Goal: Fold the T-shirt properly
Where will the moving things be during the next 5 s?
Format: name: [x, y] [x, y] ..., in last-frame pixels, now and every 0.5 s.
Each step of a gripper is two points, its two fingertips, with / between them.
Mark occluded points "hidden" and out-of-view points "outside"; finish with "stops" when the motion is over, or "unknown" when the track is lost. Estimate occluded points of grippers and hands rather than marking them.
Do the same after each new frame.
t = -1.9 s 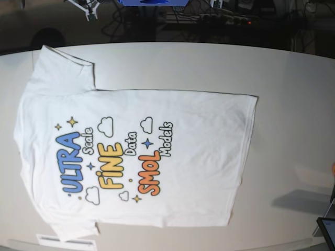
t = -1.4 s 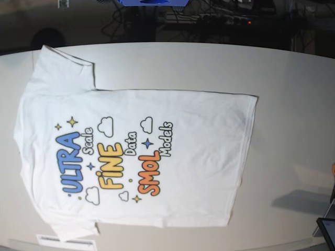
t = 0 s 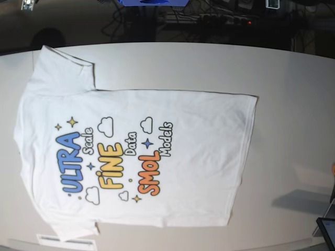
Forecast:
white printed T-shirt: [130, 152] [130, 152] [130, 152] [130, 152] [130, 152] [130, 152] [130, 152] [130, 152] [130, 152] [130, 152] [134, 140]
robot's left gripper: [267, 12]/[267, 12] [297, 51]/[295, 51] [303, 68]/[294, 67] [306, 78]/[298, 78] [306, 77]/[297, 77] [306, 77]/[297, 76] [298, 73]/[288, 73] [272, 92]/[258, 93] [259, 95]/[247, 98] [244, 107]/[232, 109] [251, 92]/[250, 93]
robot's right gripper: [36, 2]/[36, 2] [23, 48]/[23, 48] [22, 70]/[9, 70] [34, 74]/[16, 72] [39, 68]/[24, 63] [60, 77]/[44, 75] [55, 72]/[54, 72] [55, 72]/[54, 72] [55, 72]/[54, 72] [55, 72]/[55, 72] [48, 65]/[47, 65]

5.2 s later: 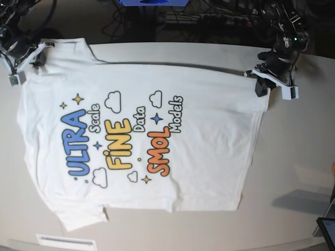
white printed T-shirt: [137, 133] [143, 144] [144, 151] [143, 155] [140, 159] [141, 160] [143, 162] stops
robot's left gripper: [256, 93]/[256, 93] [270, 99]/[270, 99] [268, 108]/[268, 108] [267, 129]/[267, 129] [251, 151]/[250, 151] [253, 152]/[253, 152] [286, 163]/[277, 171] [274, 136]/[274, 136] [265, 132]/[265, 132] [262, 139]/[262, 139] [261, 133]/[261, 133]
robot's right gripper: [45, 65]/[44, 66] [36, 99]/[35, 100] [42, 115]/[41, 115] [49, 126]/[48, 126] [46, 131]/[45, 131] [54, 141]/[52, 142] [47, 154]/[30, 158] [49, 122]/[49, 123] [54, 114]/[54, 115] [58, 124]/[58, 124] [58, 136]/[58, 136]

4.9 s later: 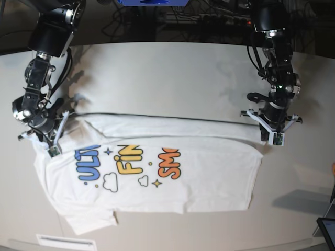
white printed T-shirt: [143, 165] [142, 165] [142, 165] [142, 165] [142, 165] [142, 165] [143, 166] [143, 167] [137, 166] [131, 164] [131, 164]
robot's left gripper: [262, 135]/[262, 135] [261, 138]/[261, 138] [265, 137]/[265, 137] [265, 138]/[265, 138] [263, 140]/[263, 140] [264, 140]/[263, 140] [267, 136]/[267, 136] [267, 136]/[267, 136] [266, 141]/[265, 141] [258, 141]/[258, 141] [246, 131]/[231, 131]
robot's right gripper: [59, 137]/[59, 137] [54, 147]/[54, 147] [78, 154]/[77, 154] [74, 188]/[74, 188] [63, 139]/[62, 139] [91, 135]/[91, 135] [103, 143]/[103, 143] [110, 153]/[109, 153] [88, 142]/[88, 142] [89, 159]/[88, 159] [90, 151]/[90, 151]

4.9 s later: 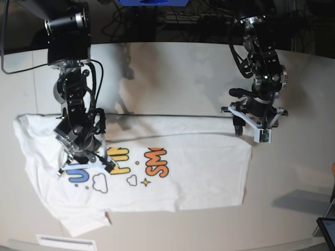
white printed T-shirt: [131, 164] [131, 164] [131, 164] [131, 164] [131, 164] [131, 164] [131, 164] [131, 164] [132, 161] [136, 149] [134, 134]
robot's left gripper: [251, 131]/[235, 130] [250, 133]/[236, 136] [245, 137]/[232, 140] [242, 144]/[228, 147] [236, 159]/[223, 164] [265, 153]/[252, 158] [236, 154]/[236, 154] [231, 142]/[231, 142] [235, 135]/[235, 135] [246, 113]/[246, 113] [250, 96]/[250, 96]
robot's right gripper: [89, 155]/[89, 155] [86, 146]/[86, 147] [87, 145]/[87, 145] [87, 145]/[87, 145] [92, 137]/[92, 137] [84, 137]/[84, 138] [62, 140]/[61, 140] [43, 144]/[43, 145] [48, 132]/[47, 132] [45, 115]/[45, 115] [42, 91]/[42, 91]

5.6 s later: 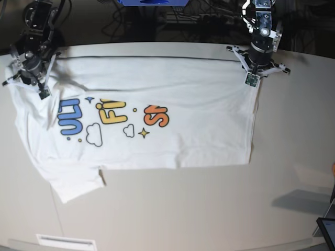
robot's left gripper: [252, 77]/[252, 77] [261, 76]/[261, 76] [278, 96]/[278, 96] [295, 138]/[294, 138] [295, 131]/[295, 131] [295, 132]/[295, 132] [295, 131]/[295, 131] [297, 133]/[283, 130] [280, 149]/[267, 148] [261, 157]/[250, 159] [249, 159]/[238, 159]
robot's right gripper: [39, 77]/[39, 77] [38, 76]/[38, 76] [17, 104]/[16, 104] [23, 161]/[19, 163] [25, 176]/[8, 175] [36, 171]/[21, 168] [49, 163]/[33, 162] [44, 160]/[43, 160] stops

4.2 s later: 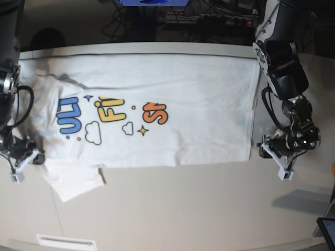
white printed T-shirt: [131, 114] [131, 114] [131, 114] [131, 114] [131, 114] [134, 114] [136, 115] [137, 117] [134, 111] [133, 103] [135, 96]
robot's left gripper: [272, 151]/[259, 150] [266, 158]/[255, 160] [247, 155]/[236, 156] [244, 156]/[233, 157] [233, 154]/[232, 154] [241, 152]/[240, 152] [249, 156]/[248, 156] [252, 153]/[251, 153] [253, 140]/[252, 140] [254, 125]/[252, 125] [254, 103]/[253, 103]
robot's right gripper: [44, 159]/[43, 159] [44, 159]/[43, 159] [44, 158]/[43, 158] [46, 158]/[46, 158] [46, 158]/[46, 158] [50, 161]/[49, 161] [50, 173]/[49, 173] [37, 165]/[36, 165] [26, 163]/[25, 163] [26, 145]/[25, 145] [34, 128]/[33, 128]

